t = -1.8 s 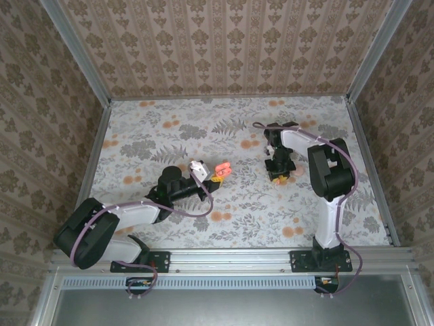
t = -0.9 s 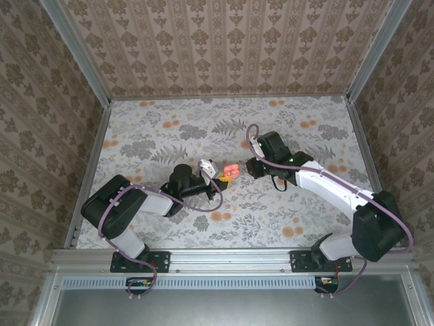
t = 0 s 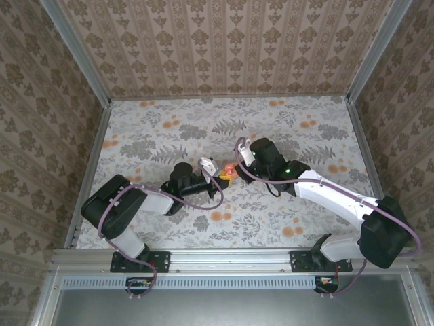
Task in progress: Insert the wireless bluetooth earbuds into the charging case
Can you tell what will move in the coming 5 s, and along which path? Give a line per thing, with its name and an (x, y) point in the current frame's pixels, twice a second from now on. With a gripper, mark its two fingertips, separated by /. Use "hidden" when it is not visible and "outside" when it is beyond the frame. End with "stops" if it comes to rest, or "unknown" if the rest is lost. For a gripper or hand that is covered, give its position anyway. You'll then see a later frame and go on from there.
robot's right gripper: (237, 166)/(240, 164) (238, 165)/(241, 163) (237, 166)/(240, 164) (236, 166)/(239, 164) (235, 166)/(238, 164) (232, 168)/(236, 164) (229, 166)/(237, 159) (237, 159)/(247, 152) (242, 161)/(250, 157) (240, 166)/(248, 164) (241, 166)/(249, 163)

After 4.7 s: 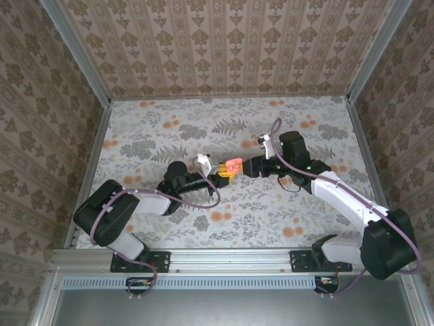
pink charging case: (234, 166) (235, 166) (235, 167) (236, 168) (237, 169) (237, 169) (237, 171) (237, 172) (237, 174) (242, 173) (249, 172)
robot's left gripper: (233, 170)/(234, 174) (233, 171)/(235, 174) (235, 173)/(236, 177) (235, 173)/(236, 177) (235, 173)/(236, 177) (235, 173)/(236, 176) (235, 173)/(236, 176) (235, 173)/(236, 177) (235, 172)/(236, 178) (225, 160)/(233, 179) (202, 158)/(219, 171)
robot's right gripper: (240, 167)/(248, 164) (246, 161)/(255, 156) (254, 169)/(268, 152) (248, 186)/(254, 166) (239, 184)/(242, 167) (238, 180)/(240, 163) (245, 179)/(249, 161) (241, 177)/(242, 167) (241, 176)/(241, 172) (249, 179)/(250, 175) (253, 178)/(255, 175)

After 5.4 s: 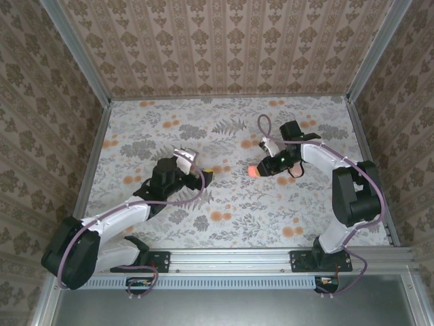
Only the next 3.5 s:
pink charging case: (255, 171) (262, 170) (267, 169) stops
robot's left gripper: (190, 159)/(210, 170) (185, 157)/(205, 166) (177, 155)/(198, 163) (132, 145)/(158, 145) (127, 162)/(152, 161) (126, 158)/(149, 156) stops
robot's right gripper: (258, 173)/(261, 172) (265, 174)/(268, 174) (269, 171)/(277, 170) (281, 147)/(302, 143) (293, 155)/(316, 155) (288, 154)/(310, 153) stops

